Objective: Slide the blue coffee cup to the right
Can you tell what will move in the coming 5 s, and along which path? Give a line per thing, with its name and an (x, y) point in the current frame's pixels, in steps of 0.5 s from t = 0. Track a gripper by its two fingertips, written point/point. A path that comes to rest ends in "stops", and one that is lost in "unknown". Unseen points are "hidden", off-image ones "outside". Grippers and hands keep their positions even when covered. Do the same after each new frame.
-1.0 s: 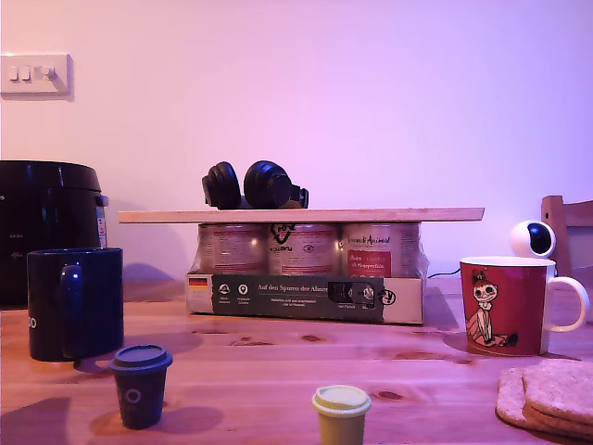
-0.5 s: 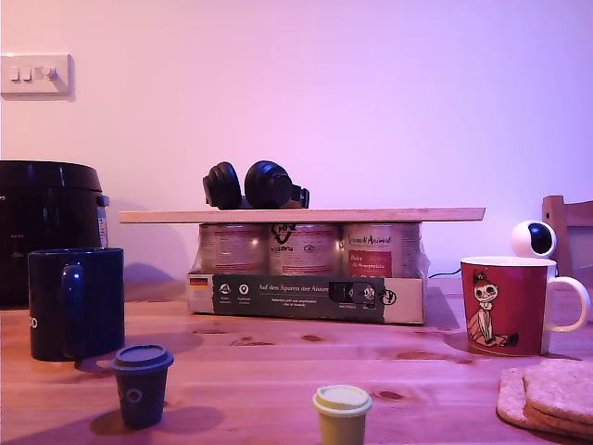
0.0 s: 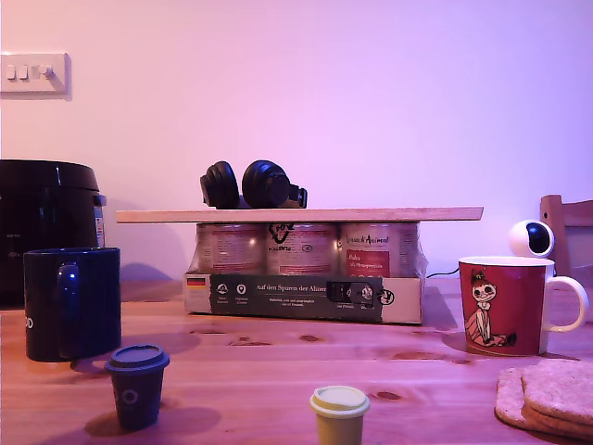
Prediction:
dark blue coffee mug: (74, 304) (74, 304) (74, 304) (74, 304) (75, 304) (84, 304) (107, 304) (166, 305) (229, 308) (262, 309) (307, 308)
black robot gripper: outside outside outside outside outside (38, 286)/(41, 282) (62, 282)/(66, 278) (121, 276)/(125, 272) (175, 279)/(181, 275) (200, 277)/(206, 271) (241, 261)/(247, 256)

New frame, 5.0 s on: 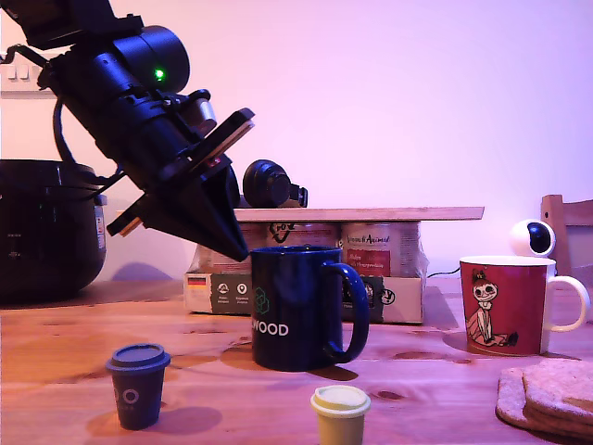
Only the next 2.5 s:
black robot gripper: (241, 261)/(247, 256) (214, 263)/(221, 259) (124, 154)/(131, 149) (53, 56)/(59, 51) outside outside

